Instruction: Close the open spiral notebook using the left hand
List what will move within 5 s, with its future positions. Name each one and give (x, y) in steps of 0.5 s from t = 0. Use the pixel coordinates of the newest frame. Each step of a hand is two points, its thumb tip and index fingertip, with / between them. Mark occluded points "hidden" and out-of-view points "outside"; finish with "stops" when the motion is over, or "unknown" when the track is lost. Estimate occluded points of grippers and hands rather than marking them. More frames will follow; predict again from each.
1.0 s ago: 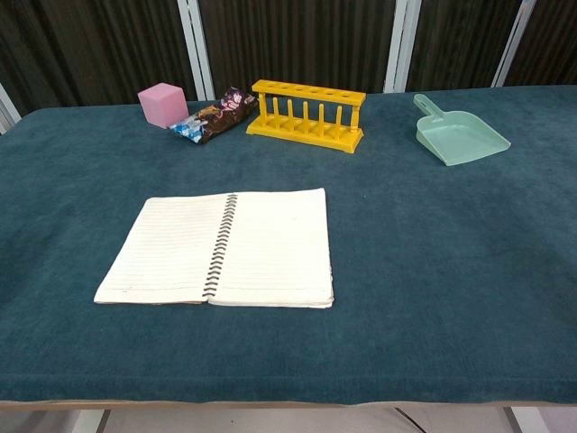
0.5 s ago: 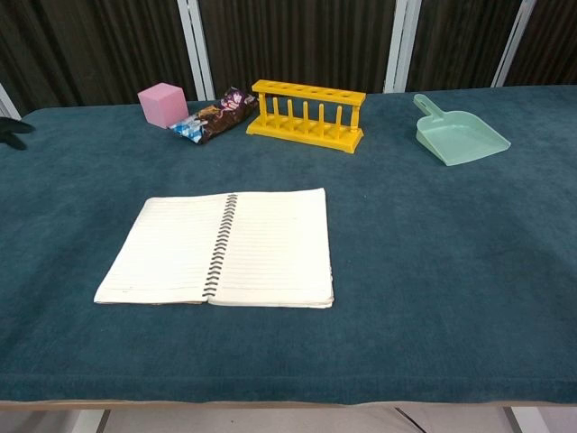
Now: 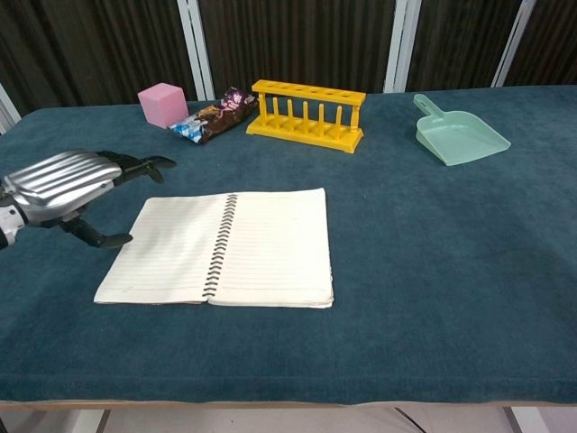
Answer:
spiral notebook with brown cover: (221, 248) (221, 248) (222, 248) (250, 250) (286, 253) (291, 252) (253, 247) (204, 235) (216, 231) (225, 236) (222, 232)
five-fingered robot hand: (132, 237)/(176, 163) (126, 240)/(169, 172) (129, 239)/(171, 176) (155, 238)/(199, 180) (185, 241)/(235, 190) (195, 232)/(248, 205) (168, 199)/(201, 204) (146, 174)/(180, 168) (208, 167)/(248, 120) (261, 178)/(294, 127) (236, 154)/(268, 93)

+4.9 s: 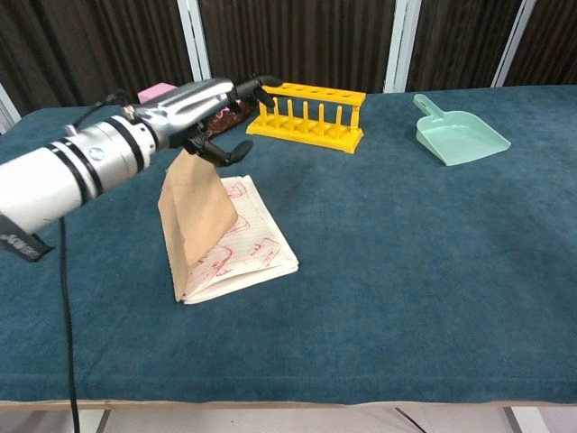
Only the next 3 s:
five-fingered robot hand: (251, 143)/(281, 82) (179, 199)/(217, 138) (158, 241)/(202, 183) (199, 259)/(244, 206) (212, 264)/(255, 215) (129, 202)/(161, 137) outside

